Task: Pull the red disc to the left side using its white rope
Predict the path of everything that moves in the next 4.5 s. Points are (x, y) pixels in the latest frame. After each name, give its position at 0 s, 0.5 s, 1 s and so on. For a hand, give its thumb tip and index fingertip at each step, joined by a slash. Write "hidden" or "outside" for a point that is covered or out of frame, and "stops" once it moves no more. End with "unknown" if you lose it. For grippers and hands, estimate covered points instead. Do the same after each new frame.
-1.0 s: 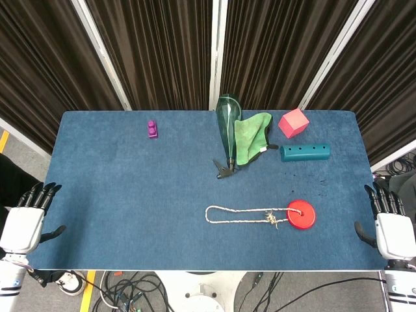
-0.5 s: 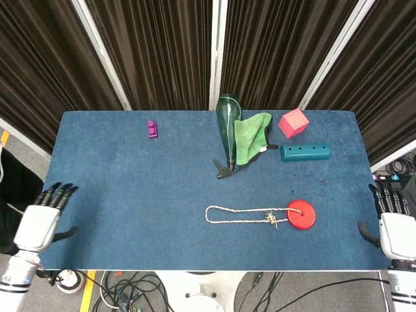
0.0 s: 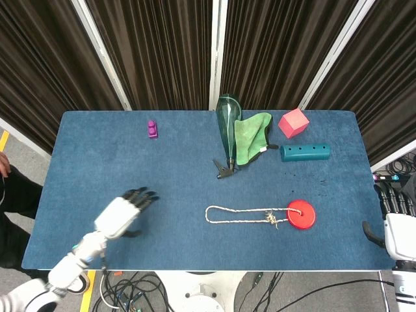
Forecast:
red disc: (301, 214) (301, 214) (301, 214) (283, 216) (265, 216) (230, 216) (131, 203) (102, 200) stops
white rope loop: (252, 215) (252, 215) (252, 215) (235, 219) (218, 216) (183, 209) (83, 197) (64, 198) (88, 204) (90, 209)
left robot hand: (140, 233)/(159, 198) (183, 237)/(207, 209) (192, 241)/(218, 216) (183, 238)/(209, 215) (167, 228)/(192, 209) (136, 210)/(147, 196) (38, 194)/(42, 183) (33, 192)/(41, 179) (94, 194)/(104, 170) (70, 200)/(79, 164)
right robot hand: (364, 222)/(375, 185) (372, 224)/(386, 186) (377, 225)/(392, 188) (376, 224)/(391, 187) (373, 224)/(387, 187) (368, 224)/(380, 187) (362, 223)/(373, 186) (359, 223)/(370, 186) (364, 224)/(375, 188) (361, 224)/(371, 188)

